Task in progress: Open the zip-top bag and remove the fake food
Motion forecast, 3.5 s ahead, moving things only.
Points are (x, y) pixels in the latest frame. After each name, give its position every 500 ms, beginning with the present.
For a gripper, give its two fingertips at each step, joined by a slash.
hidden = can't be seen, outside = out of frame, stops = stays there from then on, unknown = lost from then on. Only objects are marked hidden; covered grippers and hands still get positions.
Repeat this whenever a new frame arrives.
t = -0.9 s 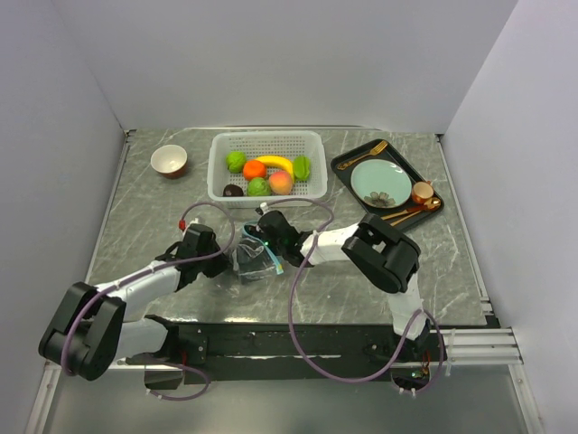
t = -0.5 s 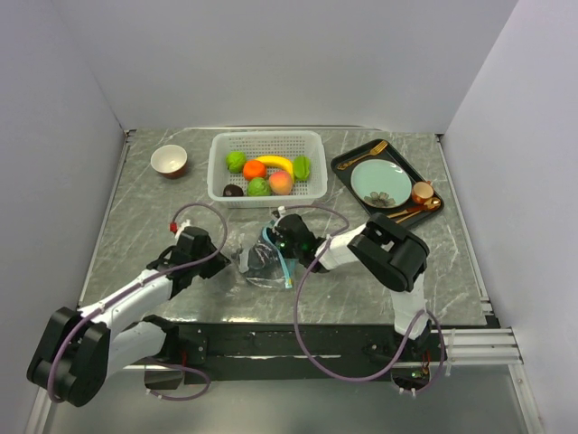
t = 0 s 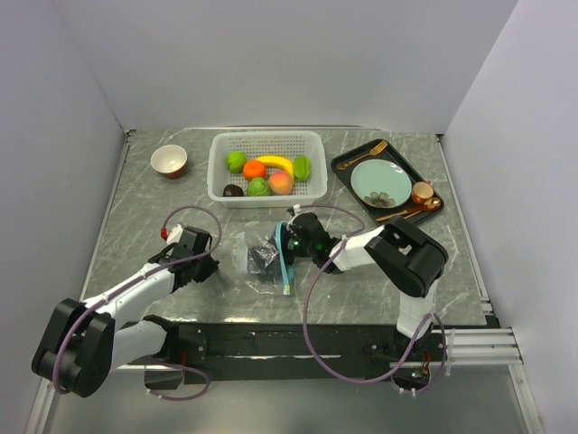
clear zip-top bag with blue zipper: (254, 262) (247, 262) (240, 262) (237, 263) stops
bunch of dark fake grapes: (264, 257) (273, 254) (281, 247) (288, 235) (293, 208) (294, 166) stops
robot's left gripper: (214, 268)/(215, 267) (207, 267)/(208, 265) (202, 268)/(203, 267) (196, 270)/(197, 268) (193, 271)/(196, 268) (192, 257)/(201, 247) (195, 251)/(214, 234) (225, 251)/(249, 239)
robot's right gripper: (255, 257)/(259, 259) (266, 249)/(270, 251) (273, 239)/(277, 241) (281, 233)/(284, 235) (288, 210)/(292, 213) (286, 153)/(294, 160) (282, 151)/(300, 163) (309, 194)/(328, 203)

